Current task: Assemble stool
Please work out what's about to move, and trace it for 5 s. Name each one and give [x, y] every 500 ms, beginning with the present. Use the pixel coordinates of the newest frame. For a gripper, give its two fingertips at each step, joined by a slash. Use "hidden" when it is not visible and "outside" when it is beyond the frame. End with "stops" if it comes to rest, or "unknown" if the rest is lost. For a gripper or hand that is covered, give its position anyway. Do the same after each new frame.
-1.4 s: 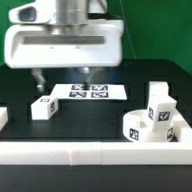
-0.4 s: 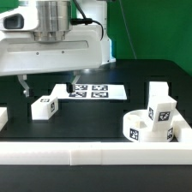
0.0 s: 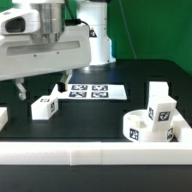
white stool leg: [45, 107] [45, 107] [45, 107] [45, 107] [45, 107] [45, 107] [45, 107] [46, 107] [50, 97] [81, 86] [97, 81]
gripper: [29, 98]/[59, 92] [30, 99]/[61, 92] [31, 97]/[63, 93] [27, 94]/[57, 97] [24, 96]/[55, 97] [30, 95]/[59, 95] [32, 103]/[60, 103] [34, 106]/[57, 107] [40, 101]/[54, 102] [80, 76]/[96, 78] [89, 86]/[105, 87]

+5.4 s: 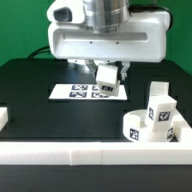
white stool leg: [108, 80] [111, 87] [128, 89] [131, 92] [135, 95] [135, 97] [132, 98] [129, 99] [126, 101] stops
gripper: [100, 78]/[117, 79] [104, 83]/[122, 83] [120, 85]/[137, 84] [129, 88]/[146, 87] [127, 89]/[144, 89] [129, 93]/[146, 93] [127, 93]/[144, 93] [119, 88]/[150, 87] [109, 76]/[144, 76] [110, 78]/[144, 77] [106, 77]/[141, 76]

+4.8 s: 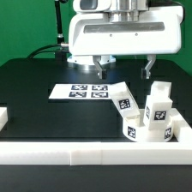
white stool leg: [124, 101] [124, 101] [124, 101] [124, 101] [124, 101] [124, 101] [124, 101] [128, 101] [133, 102] [139, 102] [143, 102]
round white stool seat: [148, 127] [148, 127] [148, 127] [148, 127] [148, 127] [148, 127] [147, 127] [149, 128] [150, 130] [152, 131] [153, 132]
white stool leg: [157, 112] [157, 112] [157, 112] [157, 112] [157, 112] [157, 112] [157, 112] [156, 114] [151, 116] [144, 118] [143, 118]
white stool leg: [160, 99] [160, 99] [160, 99] [160, 99] [160, 99] [159, 99] [158, 99] [164, 101] [169, 105] [174, 110] [175, 112]
gripper: [106, 77]/[141, 77] [106, 78]/[140, 77] [116, 84]/[140, 75] [119, 87]/[127, 75] [120, 95]/[117, 81] [121, 93]/[119, 85] [119, 92]/[119, 86] [123, 91]/[126, 85] [132, 91]/[137, 86] [131, 91]/[143, 87] [135, 89]/[153, 90]

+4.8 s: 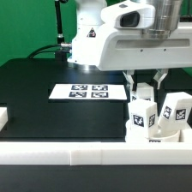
white stool leg: [143, 102] [145, 102] [147, 103] [149, 104] [150, 104] stops
gripper: [135, 90]/[151, 89] [136, 89]/[154, 90] [140, 89]/[154, 92] [144, 89]/[152, 94] [149, 89]/[150, 95] [152, 80]/[161, 90] [146, 75]/[172, 81] [147, 83]/[183, 81] [146, 86]/[177, 80] [148, 91]/[163, 82] [148, 93]/[150, 83]

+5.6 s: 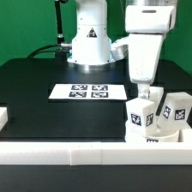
white stool leg: [151, 104] [151, 104] [149, 105] [148, 106] [147, 106] [148, 107] [151, 107] [152, 107] stops
white stool leg: [141, 117] [141, 117] [139, 116] [138, 116] [137, 115] [134, 114] [132, 112] stops
white stool leg: [175, 112] [175, 112] [175, 112] [175, 113] [175, 114] [174, 116] [172, 118] stops
gripper: [144, 98]/[147, 88] [145, 98]/[148, 92] [141, 98]/[150, 93] [138, 97]/[155, 95] [139, 96]/[157, 97] [145, 95]/[158, 99] [153, 95]/[159, 100] [156, 85]/[166, 94] [156, 77]/[177, 83] [153, 81]/[189, 82] [152, 84]/[185, 80]

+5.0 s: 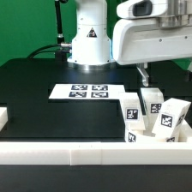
white stool leg: [153, 107] [153, 107] [153, 107] [153, 107] [154, 107] [154, 107] [158, 107] [164, 107] [171, 107] stops
round white stool seat: [152, 133] [152, 133] [152, 133] [152, 133] [152, 133] [152, 134] [152, 134] [153, 133] [152, 130] [148, 126] [147, 124]
white stool leg: [132, 112] [132, 112] [132, 112] [132, 112] [132, 112] [131, 112] [131, 111] [133, 109] [136, 104] [144, 99] [148, 96]
white stool leg: [171, 118] [171, 118] [171, 118] [171, 118] [170, 120] [170, 121] [166, 122] [162, 120] [153, 116] [138, 110] [133, 107]
gripper: [152, 84]/[185, 80] [150, 87]/[171, 79] [156, 95]/[158, 86] [159, 99]/[149, 89] [153, 97]/[149, 92] [150, 96]/[154, 92] [153, 95]/[167, 93] [155, 93]/[173, 93] [166, 91]/[181, 94] [172, 91]/[178, 95] [176, 92]/[172, 96]

